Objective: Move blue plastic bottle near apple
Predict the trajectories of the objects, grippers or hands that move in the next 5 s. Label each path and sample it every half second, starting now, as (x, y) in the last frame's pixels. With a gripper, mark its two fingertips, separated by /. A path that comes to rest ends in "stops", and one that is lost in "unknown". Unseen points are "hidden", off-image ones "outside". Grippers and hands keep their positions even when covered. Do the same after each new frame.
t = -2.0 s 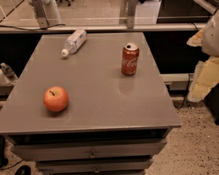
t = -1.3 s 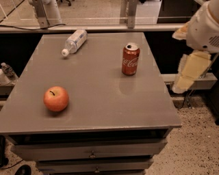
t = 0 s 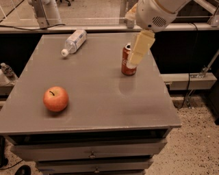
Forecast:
robot gripper with yellow fingers: (126, 17)/(131, 66) (114, 9)/(121, 59) (94, 2)/(102, 53) (75, 3)/(86, 51) (67, 8)/(82, 52) (64, 15)/(84, 54) (65, 19)/(88, 54) (63, 23)/(90, 52) (62, 26)/(92, 50) (61, 33)/(89, 52) (65, 40)/(82, 51)

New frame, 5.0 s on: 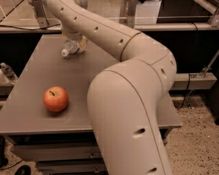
clear plastic bottle with blue label: (75, 42) (79, 41) (82, 41) (85, 41) (88, 41) (90, 47) (93, 56) (94, 68) (93, 78) (93, 88) (93, 92)
robot gripper with yellow fingers: (65, 40)/(82, 51) (69, 40)/(84, 48) (72, 40)/(87, 48) (75, 40)/(90, 48) (78, 40)/(93, 49) (79, 45)/(95, 55) (81, 57)/(99, 65) (82, 69)/(100, 77) (81, 78)/(101, 88) (80, 88)/(101, 99) (80, 92)/(101, 104)

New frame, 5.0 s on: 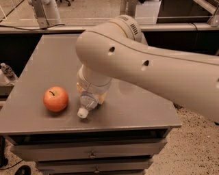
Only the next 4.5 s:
clear plastic bottle with blue label: (93, 92) (89, 93) (84, 93) (83, 92) stops
robot gripper with yellow fingers: (80, 92)/(101, 104) (76, 93)/(97, 105) (70, 93)/(92, 105) (59, 86)/(94, 104) (54, 82)/(100, 103) (51, 76)/(104, 98) (46, 67)/(104, 89) (50, 64)/(107, 88) (69, 57)/(120, 86) (105, 42)/(146, 82)

